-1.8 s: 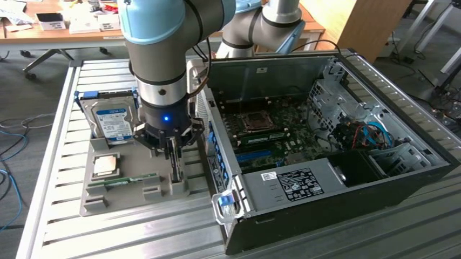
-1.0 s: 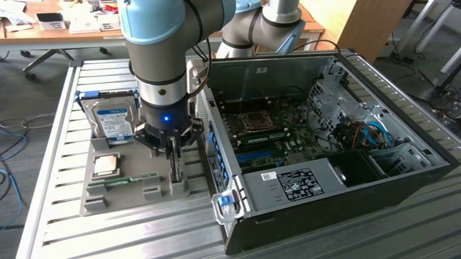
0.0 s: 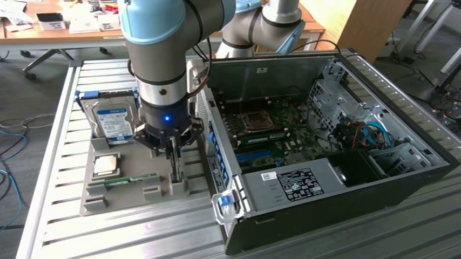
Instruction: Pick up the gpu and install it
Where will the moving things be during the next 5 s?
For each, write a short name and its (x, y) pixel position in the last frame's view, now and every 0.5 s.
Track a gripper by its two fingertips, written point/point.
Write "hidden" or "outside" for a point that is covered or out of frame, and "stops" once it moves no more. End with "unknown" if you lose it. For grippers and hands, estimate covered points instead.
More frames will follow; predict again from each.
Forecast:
graphics card: (174, 159) (174, 158) (174, 154) (173, 149) (172, 144) (171, 137) (171, 129) (170, 125) (170, 122) (170, 118) (169, 115)
gripper: (177, 156)/(169, 157) (177, 154)/(169, 156) (177, 150)/(169, 151) (176, 145)/(168, 146) (176, 139)/(167, 140) (175, 133)/(166, 134) (175, 126)/(165, 127) (174, 120)/(165, 121) (173, 114)/(164, 116) stops

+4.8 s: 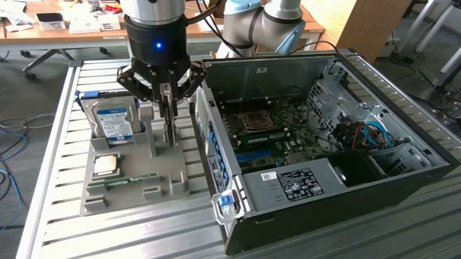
graphics card: (169, 116) (169, 114) (169, 113) (169, 112) (169, 111) (169, 111) (169, 109) (169, 108) (168, 106) (168, 104) (168, 102)

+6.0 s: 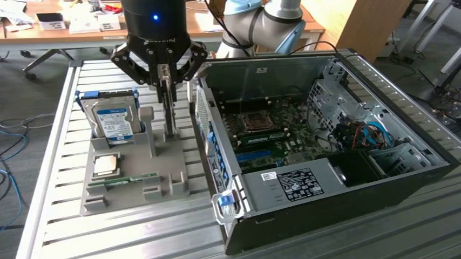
graphics card: (167, 99) (167, 94) (166, 89) (166, 86) (166, 84) (166, 83) (166, 82) (166, 81) (166, 80) (166, 80) (170, 79)
gripper: (172, 99)/(162, 100) (172, 94)/(161, 95) (171, 90)/(161, 91) (171, 87)/(160, 88) (171, 85)/(160, 86) (171, 85)/(160, 86) (171, 84)/(160, 85) (171, 83)/(160, 84) stops

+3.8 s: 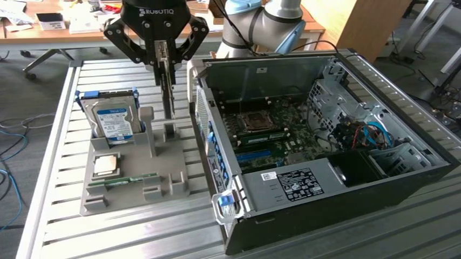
graphics card: (166, 80) (166, 80) (168, 80) (171, 79) (176, 79) (182, 78) (188, 78) (195, 77) (202, 77) (208, 76) (218, 76)
gripper: (171, 82)/(160, 83) (171, 82)/(160, 83) (173, 82)/(162, 83) (176, 82)/(165, 83) (180, 82)/(169, 82) (185, 81)/(174, 82) (191, 81)/(180, 81) (197, 80)/(187, 81) (204, 79)/(194, 80) (211, 79)/(201, 79) (218, 78)/(208, 79)

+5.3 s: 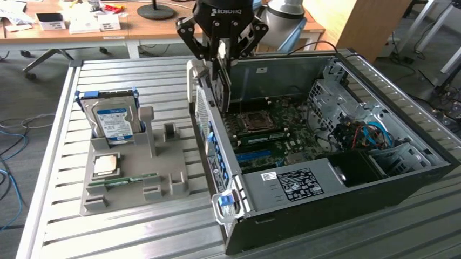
graphics card: (223, 76) (230, 75) (237, 75) (245, 75) (254, 74) (262, 73) (269, 72) (277, 72) (284, 71) (292, 71) (299, 70)
gripper: (223, 78)/(213, 78) (231, 77)/(221, 78) (239, 76)/(229, 77) (247, 76)/(237, 76) (255, 75)/(246, 75) (262, 74)/(253, 75) (270, 73)/(261, 74) (278, 73)/(269, 73) (287, 72)/(279, 73) (295, 71)/(287, 72) (302, 71)/(294, 71)

